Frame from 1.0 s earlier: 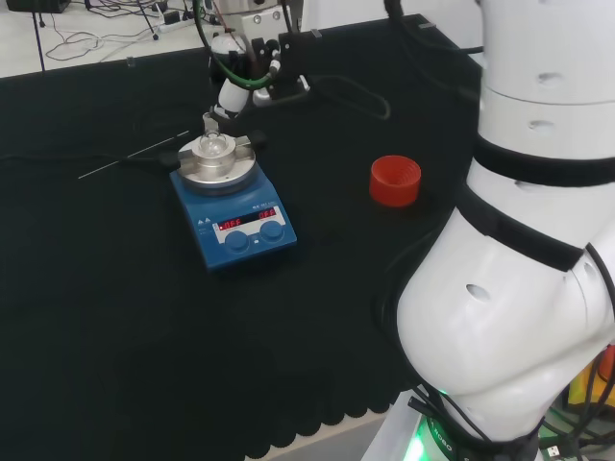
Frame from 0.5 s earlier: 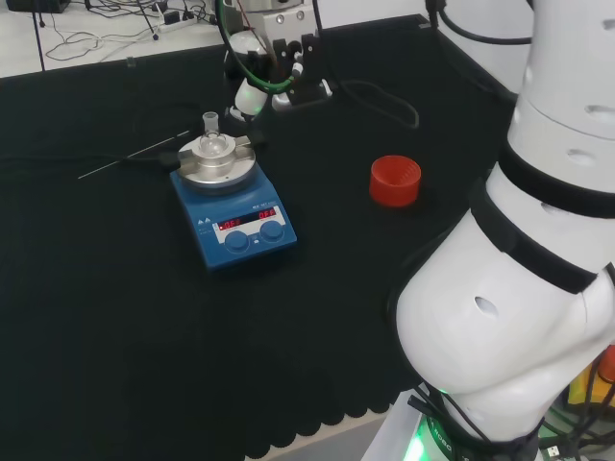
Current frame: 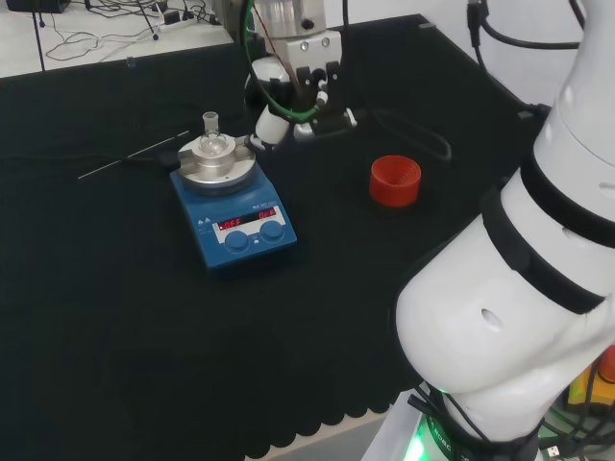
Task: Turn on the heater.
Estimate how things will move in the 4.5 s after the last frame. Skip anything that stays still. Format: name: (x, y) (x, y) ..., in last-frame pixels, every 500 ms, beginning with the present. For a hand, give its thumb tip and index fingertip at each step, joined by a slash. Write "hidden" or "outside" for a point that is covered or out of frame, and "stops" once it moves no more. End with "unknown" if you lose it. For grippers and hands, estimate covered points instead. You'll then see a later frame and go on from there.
five-fingered robot hand: (253, 144)/(250, 118) (266, 183)/(257, 154) (264, 211)/(254, 179) (265, 226)/(248, 201) (263, 242)/(239, 218) (257, 252)/(231, 230) (257, 252)/(231, 230) (261, 252)/(236, 232) stops

